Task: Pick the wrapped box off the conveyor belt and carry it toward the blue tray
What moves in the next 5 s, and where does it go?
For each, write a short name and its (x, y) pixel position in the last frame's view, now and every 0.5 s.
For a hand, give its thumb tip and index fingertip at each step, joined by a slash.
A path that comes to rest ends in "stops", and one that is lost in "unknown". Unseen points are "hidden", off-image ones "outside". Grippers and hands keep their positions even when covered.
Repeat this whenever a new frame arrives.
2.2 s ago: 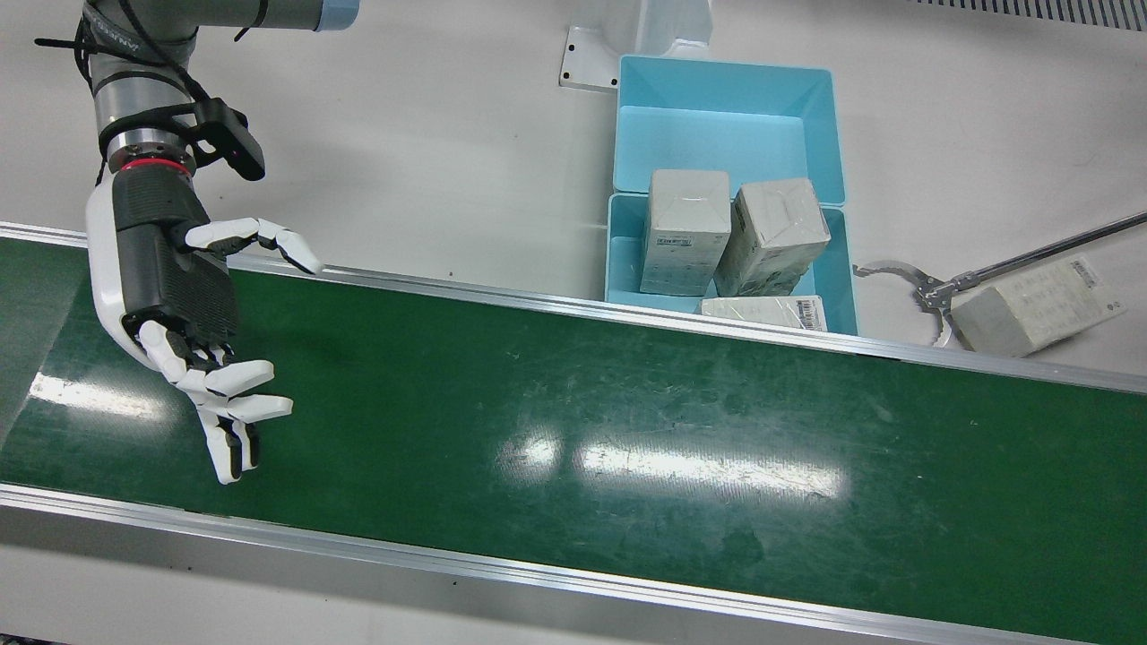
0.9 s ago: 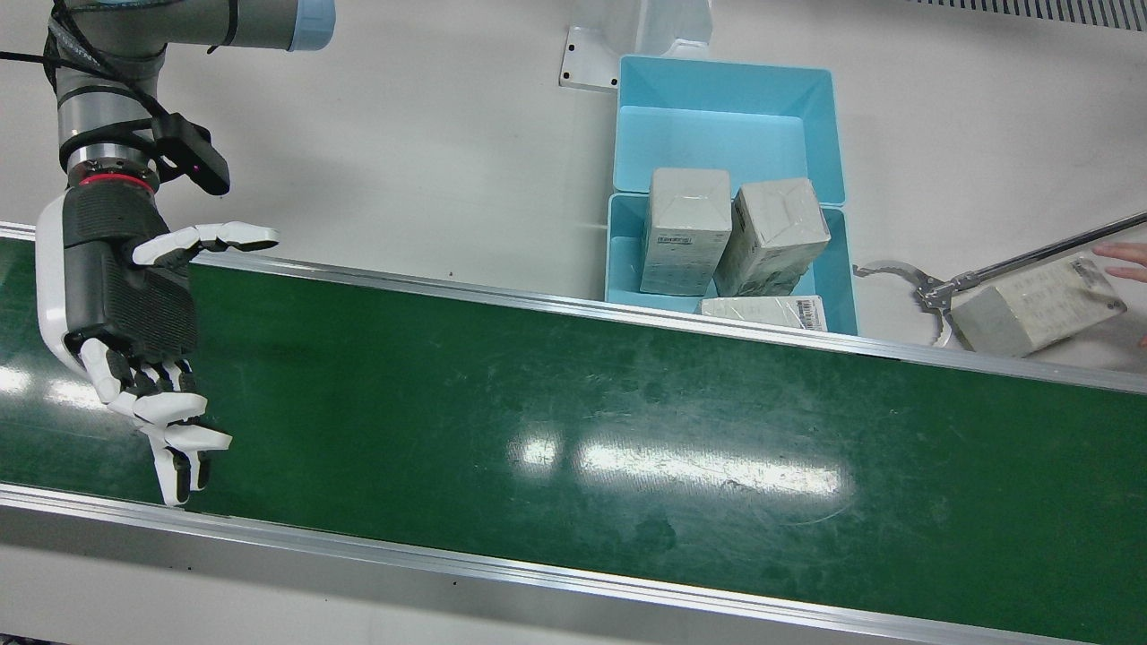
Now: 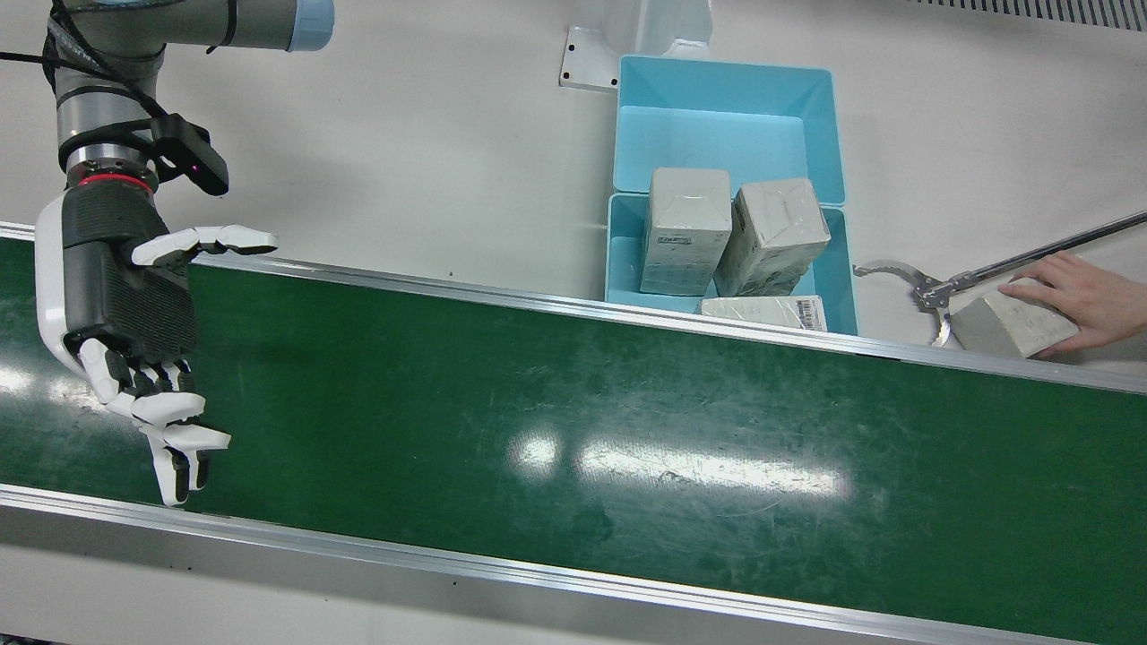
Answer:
plastic-wrapped white box: (1034, 310) hidden hidden hidden hidden hidden (1138, 512) (1133, 506) (1127, 499) (1105, 493) (1081, 487)
white and black robot hand: (274, 242)/(204, 405) (277, 245)/(207, 406) (279, 249)/(210, 406) (281, 252)/(213, 407) (266, 256)/(191, 410) (250, 261)/(168, 413) (233, 265)/(145, 417) (218, 261)/(130, 417) (203, 257)/(117, 416) (212, 246)/(126, 402) (227, 235)/(140, 386)

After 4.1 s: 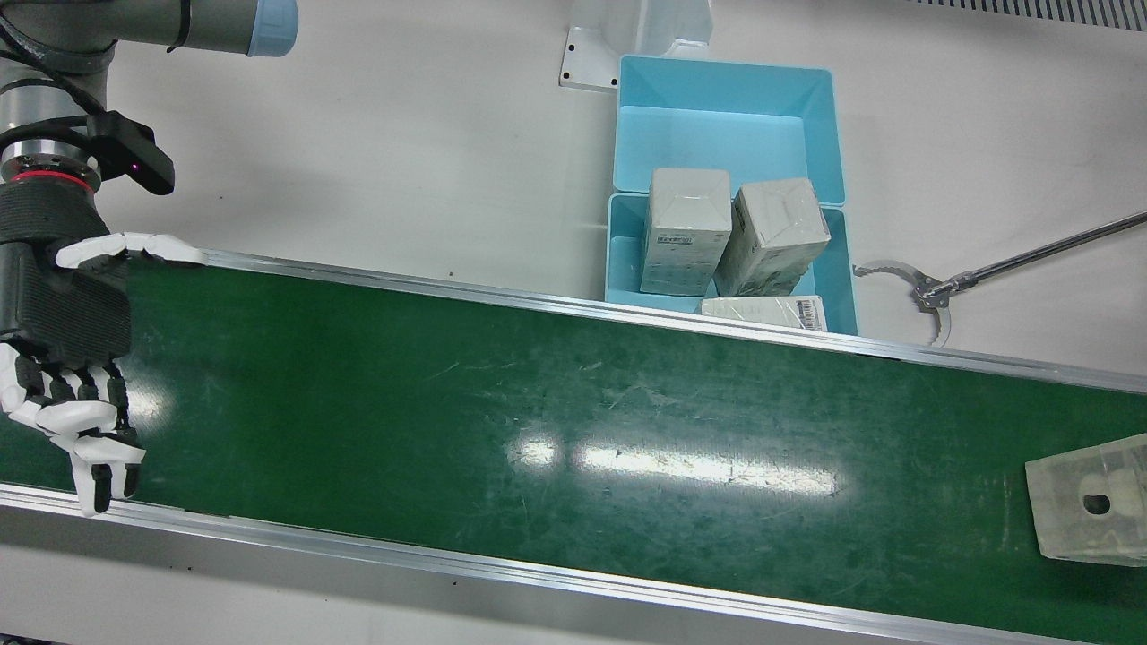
plastic-wrapped white box: (1125, 498) (1101, 492) (1077, 486) (1051, 479) (1017, 474) (982, 469) (943, 464) (905, 458) (866, 452) (828, 448) (790, 443)
white and black robot hand: (201, 256)/(115, 416) (215, 244)/(128, 399) (229, 232)/(142, 383) (244, 223)/(156, 370) (256, 231)/(169, 379) (268, 238)/(184, 386) (282, 233)/(217, 379) (303, 252)/(241, 393) (322, 276)/(255, 412) (318, 276)/(251, 413) (315, 276)/(246, 413)

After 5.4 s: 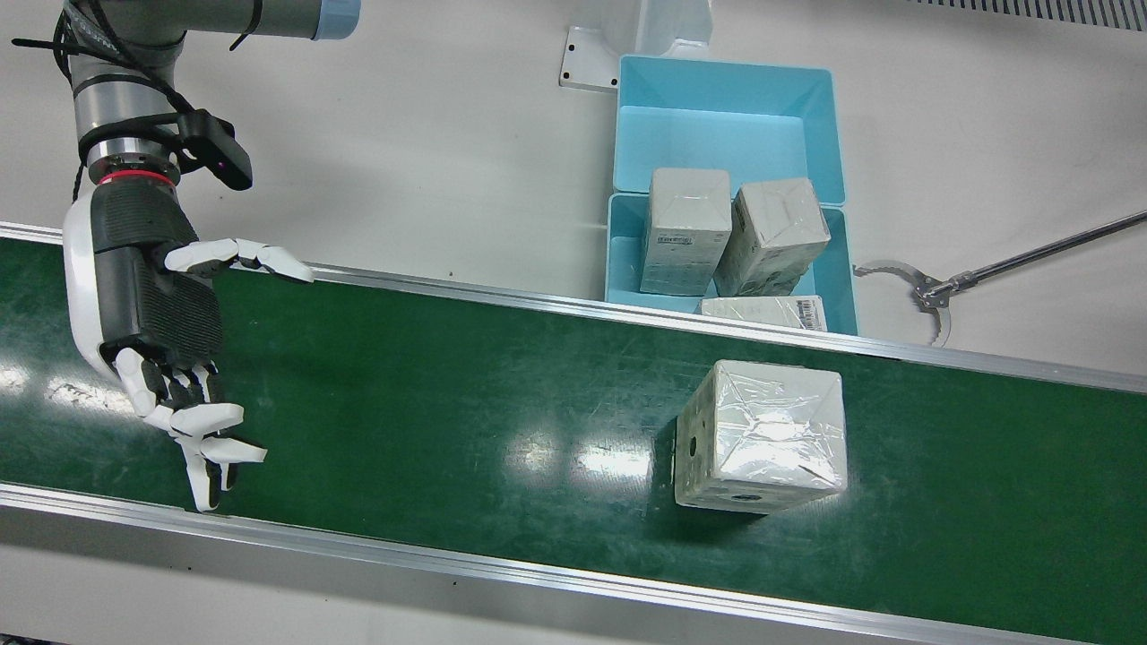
plastic-wrapped white box: (758, 439) (718, 433) (679, 427) (641, 422) (602, 416) (561, 411) (520, 406) (480, 400) (441, 394) (425, 392) (409, 389)
white and black robot hand: (312, 276)/(242, 414) (310, 273)/(238, 412) (310, 272)/(238, 410) (325, 284)/(261, 410) (340, 292)/(282, 415) (356, 295)/(300, 425) (372, 299)/(318, 434) (388, 304)/(336, 443) (404, 310)/(354, 451) (420, 314)/(382, 450) (435, 318)/(411, 448)

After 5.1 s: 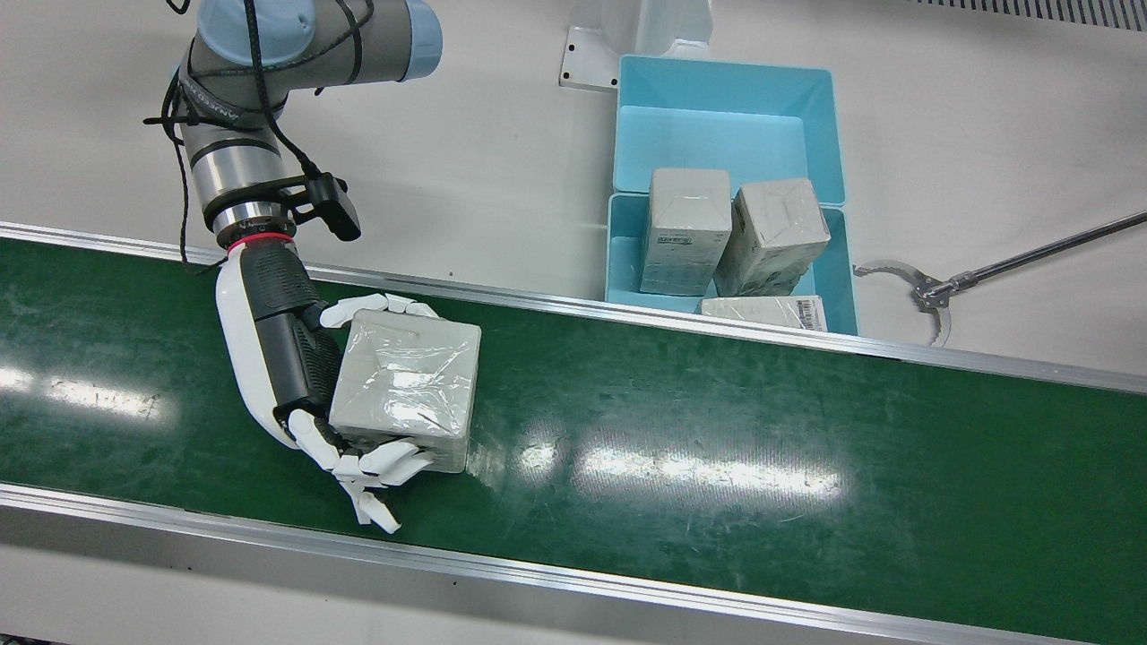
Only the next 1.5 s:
plastic-wrapped white box: (405, 389) (468, 308) (531, 228) (674, 191)
white and black robot hand: (439, 319)/(418, 448) (492, 224)/(462, 366) (546, 130)/(507, 285) (677, 95)/(650, 227)

